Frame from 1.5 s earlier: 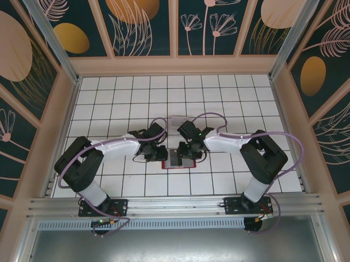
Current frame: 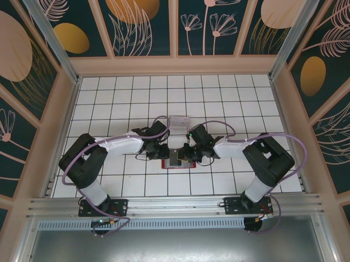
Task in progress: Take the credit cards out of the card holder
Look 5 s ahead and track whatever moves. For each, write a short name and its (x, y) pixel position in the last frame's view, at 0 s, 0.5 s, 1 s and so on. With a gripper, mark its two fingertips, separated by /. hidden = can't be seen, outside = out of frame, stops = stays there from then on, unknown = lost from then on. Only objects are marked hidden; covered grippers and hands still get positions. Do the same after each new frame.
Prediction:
black credit card: (176, 157) (178, 156) (181, 152) (184, 147) (185, 139) (182, 128) (180, 125) stops
left gripper: (168, 158)/(168, 154) (168, 158)/(168, 154) (167, 157)/(167, 153) (167, 156)/(167, 152) (166, 157)/(166, 153) (164, 158)/(164, 154) (162, 159)/(162, 155) stops
right gripper: (178, 158)/(178, 152) (181, 157)/(182, 153) (184, 153)/(184, 149) (187, 148)/(187, 145) (188, 141)/(189, 138) (185, 130)/(186, 128) (182, 125)/(183, 123) (181, 126)/(182, 124) (181, 127)/(181, 124) (179, 126)/(180, 120) (178, 124)/(177, 118)

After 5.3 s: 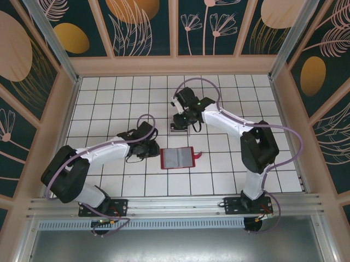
left gripper: (159, 154)/(159, 150) (155, 151)/(154, 147) (150, 152)/(149, 148) (151, 153)/(150, 148) (154, 153)/(154, 149) (160, 154)/(159, 150) (166, 155)/(165, 150) (169, 154)/(169, 149) (171, 152)/(170, 148) (171, 152)/(171, 147) (171, 156)/(171, 152)
right gripper: (176, 127)/(174, 121) (171, 144)/(169, 139) (164, 158)/(162, 153) (164, 161)/(162, 155) (165, 161)/(164, 156) (169, 160)/(167, 156) (172, 160)/(171, 156) (178, 160)/(177, 156) (187, 159)/(186, 155) (186, 156)/(186, 151) (182, 157)/(182, 152)

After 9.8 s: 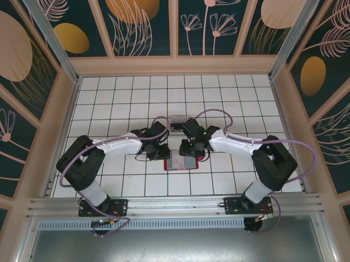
white patterned credit card: (178, 159) (178, 159) (178, 159) (178, 159) (179, 158) (183, 156) (186, 151) (187, 142) (184, 130) (180, 119) (178, 116)
left gripper: (170, 158)/(170, 154) (170, 159)/(170, 155) (170, 159)/(170, 155) (170, 159)/(170, 155) (169, 159)/(169, 155) (167, 159)/(167, 155) (165, 158)/(166, 154) (164, 158)/(164, 154) (162, 158)/(162, 154) stops
right gripper: (180, 155)/(180, 150) (180, 158)/(181, 152) (179, 158)/(180, 152) (180, 159)/(181, 153) (183, 158)/(184, 154) (187, 156)/(187, 152) (189, 151)/(190, 148) (190, 143)/(190, 140) (187, 132)/(188, 129) (183, 121)/(183, 119) (180, 118)/(180, 116)

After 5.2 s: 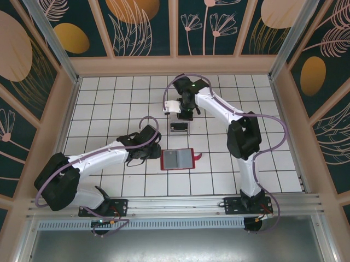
left gripper: (160, 157)/(160, 153) (160, 157)/(160, 153) (160, 157)/(160, 153) (159, 156)/(159, 152) (155, 152)/(154, 147) (151, 149)/(150, 145) stops
right gripper: (179, 118)/(180, 116) (179, 119)/(180, 116) (179, 120)/(179, 115) (177, 120)/(177, 115) (171, 133)/(171, 127) (166, 147)/(164, 141) (162, 158)/(161, 151) (162, 163)/(160, 157) (157, 165)/(156, 159) (160, 164)/(159, 159) (164, 164)/(163, 158)

